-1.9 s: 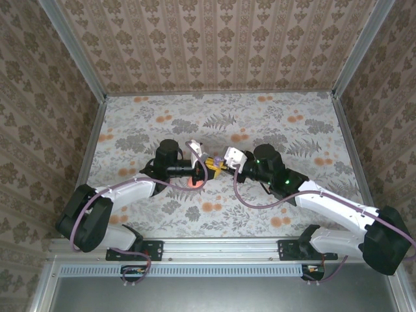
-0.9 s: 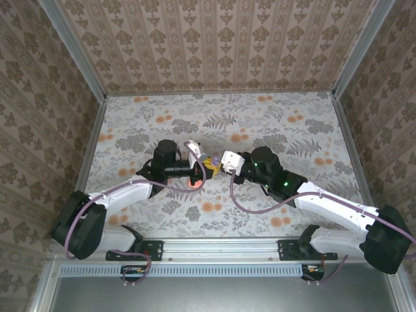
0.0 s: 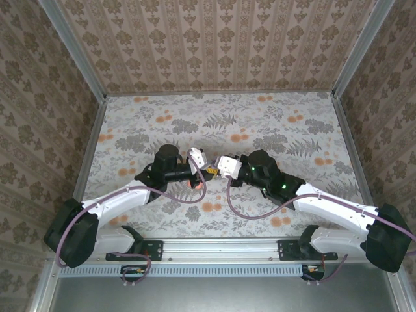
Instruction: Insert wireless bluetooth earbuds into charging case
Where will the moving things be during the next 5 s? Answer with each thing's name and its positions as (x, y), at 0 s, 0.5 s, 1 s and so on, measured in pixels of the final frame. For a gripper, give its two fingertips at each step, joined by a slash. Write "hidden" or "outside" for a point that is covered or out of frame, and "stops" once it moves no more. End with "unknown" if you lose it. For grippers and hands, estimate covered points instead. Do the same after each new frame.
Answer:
robot's left gripper: (217, 165)/(219, 169) (217, 165)/(219, 169) (217, 164)/(219, 168) (216, 164)/(218, 167) (215, 162)/(217, 166) (214, 161)/(216, 165) (215, 160)/(217, 164) stops
robot's right gripper: (217, 165)/(218, 160) (218, 165)/(220, 160) (218, 164)/(220, 160) (217, 165)/(219, 161) (216, 164)/(218, 160) (214, 166)/(216, 162) (215, 167)/(221, 157) (219, 172)/(226, 160) (229, 165)/(233, 157) (223, 170)/(226, 162) (221, 166)/(223, 159)

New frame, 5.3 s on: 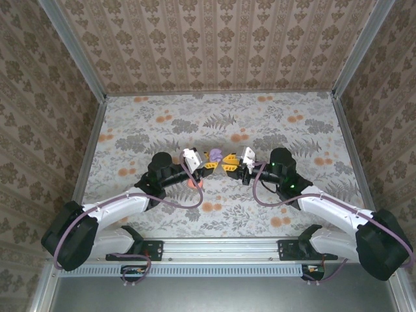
robot's right gripper: (221, 165)/(223, 160) (221, 164)/(222, 160) (220, 162)/(221, 160) (219, 161)/(220, 159) (219, 162)/(219, 160) (217, 162)/(217, 160) (216, 162)/(217, 160) (215, 162)/(216, 159) (214, 161)/(215, 159) (213, 161)/(214, 158) (218, 159)/(220, 155)

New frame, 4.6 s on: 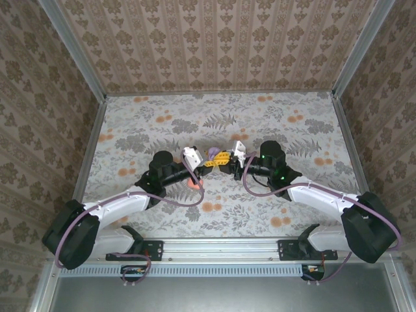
purple charging case: (213, 153) (210, 157) (207, 160) (204, 163) (202, 162) stops
robot's left gripper: (215, 156)/(217, 160) (211, 161)/(213, 164) (208, 166)/(210, 169) (205, 165)/(207, 168) stops
robot's right gripper: (213, 161)/(214, 158) (220, 159)/(222, 155) (233, 152)/(238, 150) (235, 162)/(241, 163) (234, 164)/(240, 164) (238, 169)/(244, 169) (240, 172)/(248, 172) (242, 177)/(250, 177) (240, 179)/(247, 180) (248, 170)/(255, 170) (245, 173)/(252, 173)

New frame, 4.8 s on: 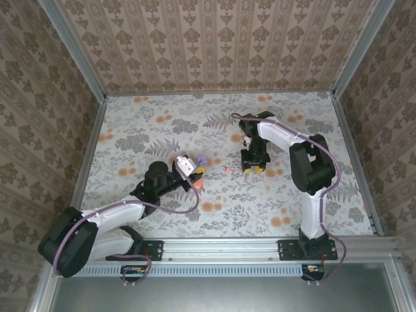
purple charging case: (202, 161) (202, 161) (202, 161) (202, 162) (208, 165) (214, 161) (221, 156) (227, 151) stops
purple earbud: (203, 163) (203, 163) (203, 164) (204, 165) (210, 167) (216, 164) (222, 159) (228, 153) stops
purple earbud: (246, 175) (246, 175) (246, 175) (247, 175) hidden hidden hidden (235, 146) (233, 147) (230, 147) (229, 147)
robot's left gripper: (202, 163)/(205, 166) (202, 164)/(205, 167) (202, 164)/(204, 167) (202, 164)/(205, 167) (208, 167)/(210, 170) (220, 160)/(222, 163) (227, 154)/(229, 157) (228, 153)/(230, 156) stops
robot's right gripper: (246, 173)/(254, 172) (243, 174)/(250, 174) (243, 175)/(249, 175) (245, 175)/(248, 175) (244, 168)/(247, 168) (240, 154)/(243, 154) (239, 145)/(242, 145) (236, 141)/(239, 141) (234, 139)/(236, 139) (231, 142)/(234, 142) (230, 143)/(232, 143)

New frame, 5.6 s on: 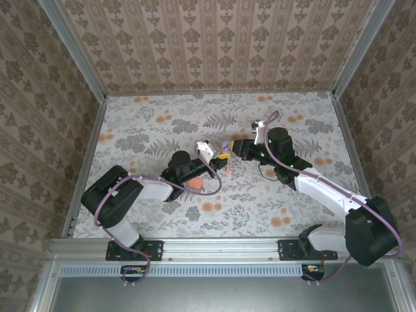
purple charging case: (226, 148) (226, 146) (226, 146) (226, 146) (227, 145) (228, 148) (229, 155) (229, 158) (229, 158) (230, 157) (231, 161)
purple earbud: (228, 150) (228, 149) (228, 149) (228, 149) (228, 148) (229, 150) (231, 157) (232, 160) (232, 160) (233, 159) hidden
purple earbud: (229, 146) (229, 147) (229, 147) (230, 146) (230, 145) (229, 147) (227, 156) (227, 160) (227, 159) (228, 159) hidden
robot's left gripper: (229, 150)/(231, 153) (229, 149)/(231, 152) (229, 148)/(231, 151) (229, 149)/(231, 152) (230, 148)/(232, 151) (230, 149)/(231, 153) (230, 158)/(231, 162) (231, 161)/(232, 165) stops
robot's right gripper: (230, 143)/(232, 143) (231, 143)/(234, 143) (231, 145)/(233, 144) (229, 145)/(233, 145) (234, 144)/(240, 142) (238, 151)/(244, 142) (239, 170)/(243, 152) (236, 173)/(238, 155) (231, 175)/(232, 157) (230, 173)/(231, 157) (232, 171)/(233, 156)

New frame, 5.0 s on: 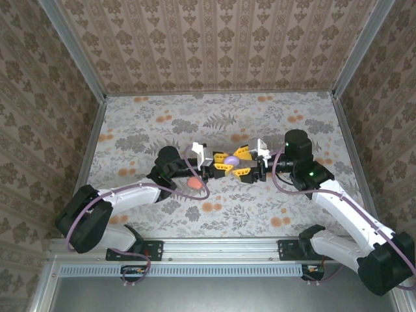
purple charging case: (231, 161) (231, 161) (231, 161) (231, 161) (230, 161) (230, 161) (230, 162) (232, 163) (236, 164) (242, 167) (250, 169)
robot's left gripper: (233, 161)/(234, 165) (233, 161)/(234, 165) (233, 162)/(233, 166) (232, 162)/(233, 166) (232, 162)/(233, 166) (232, 160)/(233, 167) (231, 157)/(233, 168) (230, 154)/(233, 170) (226, 154)/(230, 170) (214, 154)/(222, 168) (207, 154)/(216, 168)
robot's right gripper: (232, 171)/(233, 156) (238, 167)/(239, 153) (236, 166)/(236, 156) (235, 166)/(235, 158) (235, 164)/(235, 159) (235, 164)/(235, 159) (235, 165)/(235, 160) (236, 166)/(236, 161) (240, 164)/(240, 159) (247, 168)/(247, 164) (254, 169)/(255, 166)

